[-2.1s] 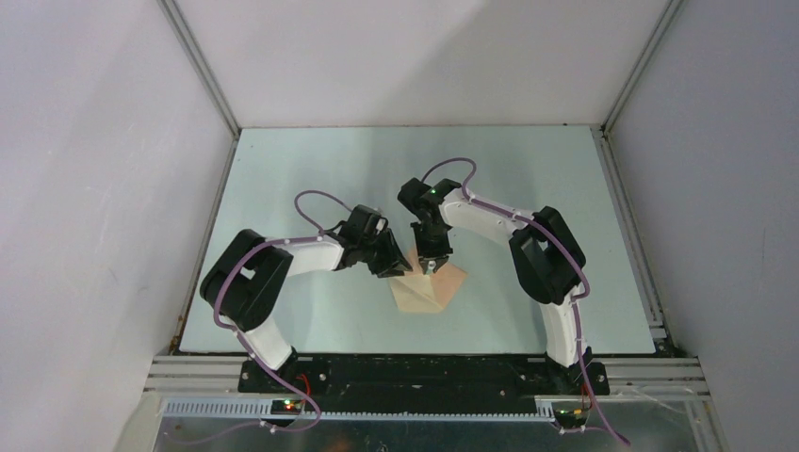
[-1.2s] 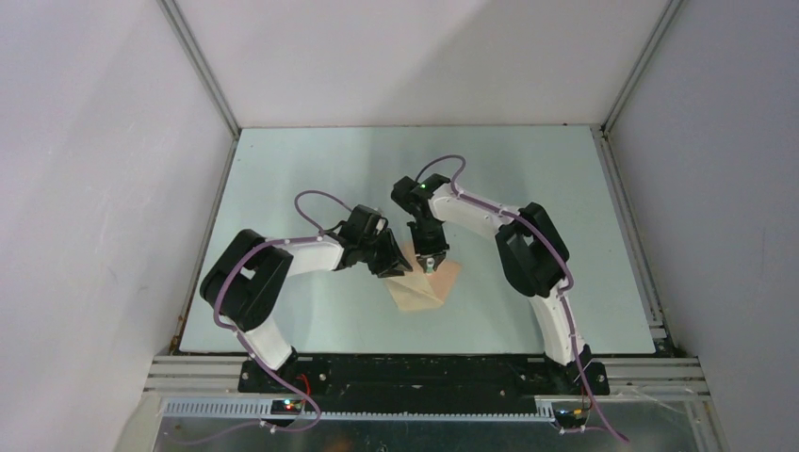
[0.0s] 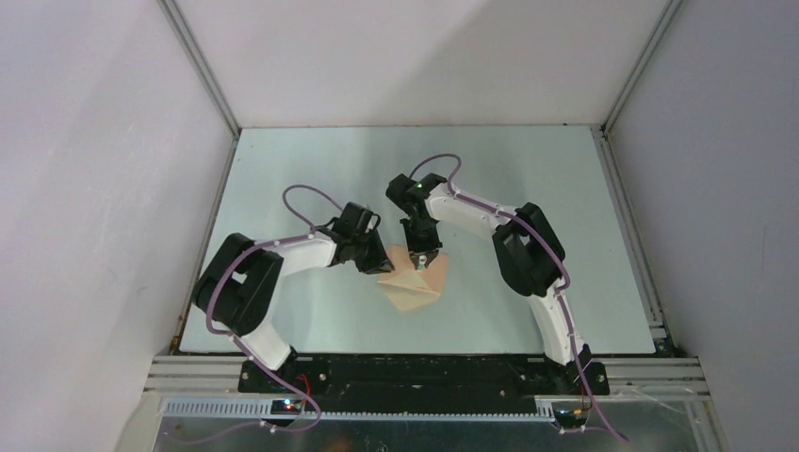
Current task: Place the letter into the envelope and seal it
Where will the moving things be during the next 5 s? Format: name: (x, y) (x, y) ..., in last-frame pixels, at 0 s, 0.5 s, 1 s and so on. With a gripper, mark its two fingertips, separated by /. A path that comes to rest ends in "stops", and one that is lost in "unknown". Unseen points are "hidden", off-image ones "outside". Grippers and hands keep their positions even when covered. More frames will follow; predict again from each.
green and white glue stick: (422, 258) (410, 246) (413, 252) (411, 250) (406, 253) (422, 247) (403, 252) (414, 250) (415, 250) (412, 250) (405, 253)
robot's right gripper: (419, 266)/(425, 265) (407, 252)/(414, 252) (409, 258)/(416, 257) (411, 259)/(417, 257) (404, 261)/(410, 260) (419, 255)/(425, 254) (401, 260)/(407, 258) (414, 256)/(420, 255) (414, 258)/(420, 257) (409, 258)/(415, 257) (406, 263)/(412, 261)

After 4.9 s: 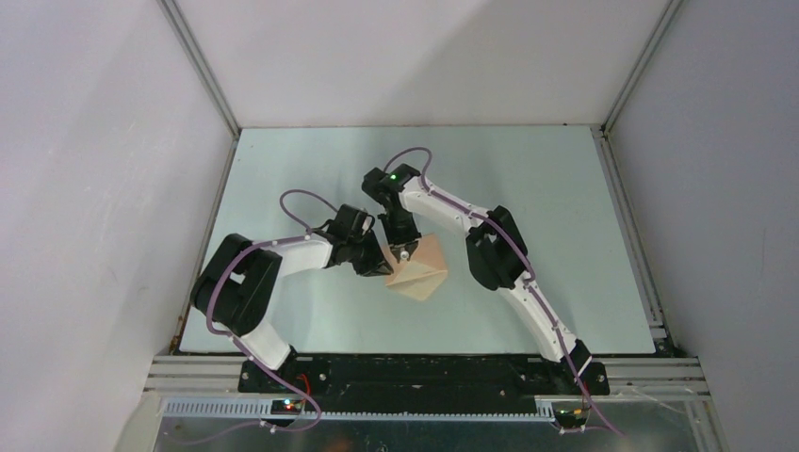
green and white glue stick: (404, 253) (407, 253) (408, 252) (407, 249) (411, 248) (415, 247) (415, 241) (407, 234) stops
robot's left gripper: (389, 272)/(391, 271) (390, 272)/(391, 271) (390, 271)/(391, 271) (382, 252)/(387, 250) (363, 243)/(373, 241) (371, 239)/(384, 232) (379, 246)/(384, 241) (397, 266)/(402, 263) (401, 256)/(406, 253) stops
robot's right gripper: (402, 260)/(408, 258) (415, 258)/(422, 257) (410, 258)/(416, 257) (397, 251)/(402, 253) (407, 266)/(411, 267) (411, 265)/(415, 265) (404, 233)/(410, 235) (398, 232)/(404, 234) stops

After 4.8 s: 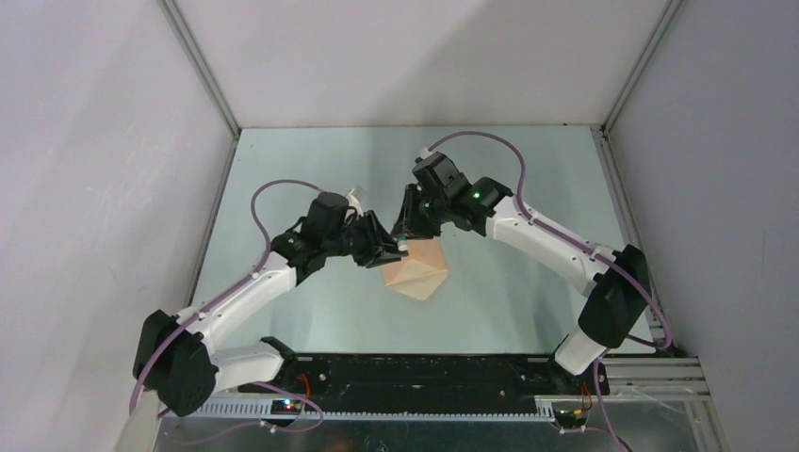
green and white glue stick: (403, 237) (406, 231) (407, 232) (411, 237) (416, 248) (417, 243) (411, 235) stops
robot's left gripper: (401, 256)/(407, 252) (408, 247)/(413, 243) (406, 243)/(411, 240) (393, 221)/(396, 218) (384, 232)/(389, 226) (386, 235)/(388, 234) (407, 251)/(408, 251) (408, 245)/(408, 245) (408, 245)/(408, 245) (407, 248)/(407, 248) (400, 246)/(401, 246)
robot's right gripper: (393, 236)/(400, 237) (392, 232)/(398, 233) (389, 237)/(395, 238) (394, 241)/(400, 242) (399, 256)/(404, 255) (402, 245)/(408, 248) (394, 233)/(399, 237) (388, 232)/(393, 236) (386, 234)/(391, 237) (390, 239)/(395, 242) (394, 241)/(400, 243)

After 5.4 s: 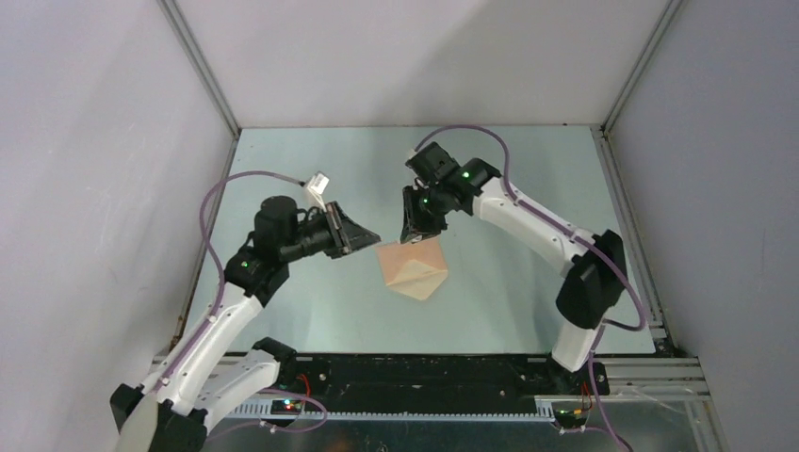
green and white glue stick: (416, 235) (416, 247) (412, 249) (408, 249) (407, 250) (412, 248) (415, 246) (404, 251) (415, 248) stops
robot's left gripper: (377, 238)/(379, 237) (374, 254)/(377, 253) (378, 263)/(380, 261) (382, 265)/(384, 264) stops
robot's right gripper: (404, 241)/(410, 241) (414, 253)/(420, 250) (409, 259)/(415, 256) (410, 259)/(416, 257) (405, 259)/(411, 256) (412, 256)/(418, 254) (414, 254)/(420, 252) (401, 260)/(407, 258) (414, 256)/(420, 254) (403, 255)/(409, 253) (416, 265)/(421, 263)

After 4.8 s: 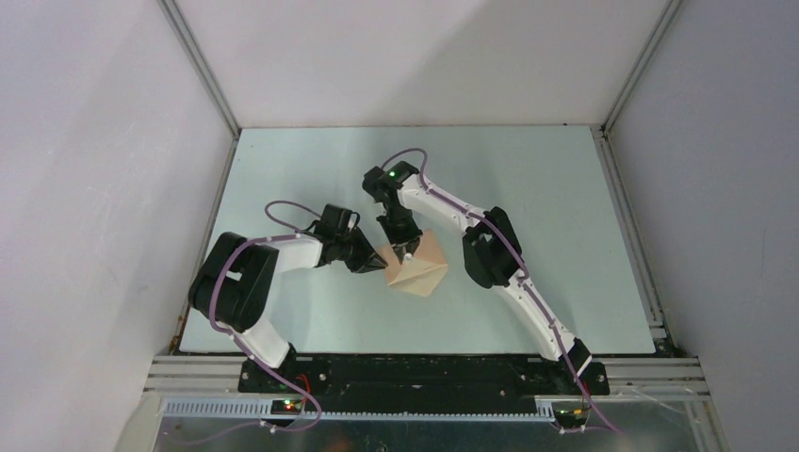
green and white glue stick: (407, 252) (429, 250) (431, 248) (458, 255) (482, 262) stops
robot's left gripper: (384, 265)/(386, 264) (384, 265)/(386, 264) (383, 266)/(385, 265) (379, 261)/(381, 260) (377, 260)/(379, 259) (368, 259)/(370, 257) (365, 257)/(368, 254) (365, 257)/(368, 254) (365, 257)/(368, 254) (365, 256)/(369, 254) (378, 232)/(381, 230)
robot's right gripper: (405, 261)/(411, 258) (430, 257)/(436, 255) (428, 251)/(434, 249) (479, 264)/(486, 264) (482, 263)/(488, 262) (480, 256)/(486, 255) (481, 261)/(487, 260) (481, 261)/(487, 260) (475, 263)/(489, 261) (469, 256)/(502, 252) (414, 274)/(446, 272)

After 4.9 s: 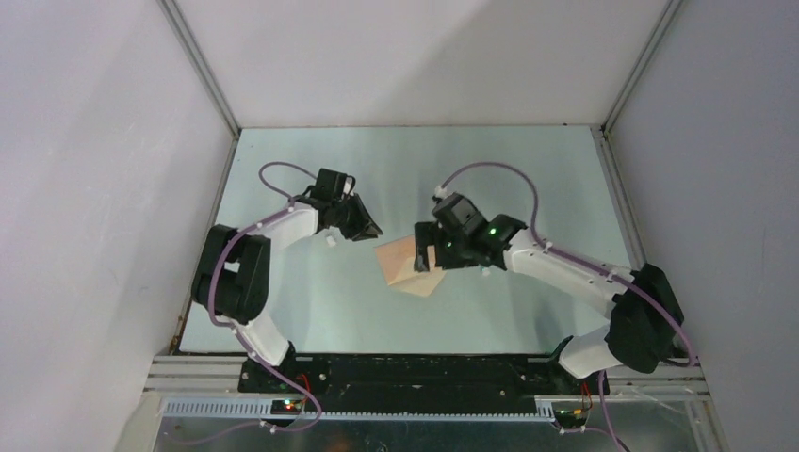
tan paper envelope: (413, 263) (413, 263) (414, 260) (414, 256) (413, 251) (413, 247) stops
robot's left gripper: (377, 235)/(380, 233) (380, 240)/(383, 238) (383, 242)/(386, 240) (384, 242)/(387, 240) (385, 243)/(388, 241) (387, 244)/(390, 242) (387, 243)/(390, 242) (387, 244)/(389, 243) (387, 244)/(390, 242) (402, 253)/(405, 251) (406, 256)/(409, 255)
robot's right gripper: (418, 265)/(450, 262) (410, 296)/(439, 307) (397, 281)/(422, 294) (400, 264)/(426, 275) (399, 256)/(426, 265) (397, 246)/(417, 252) (407, 250)/(417, 253) (414, 243)/(414, 243) (412, 242)/(412, 242) (417, 240)/(417, 240) (422, 239)/(422, 239)

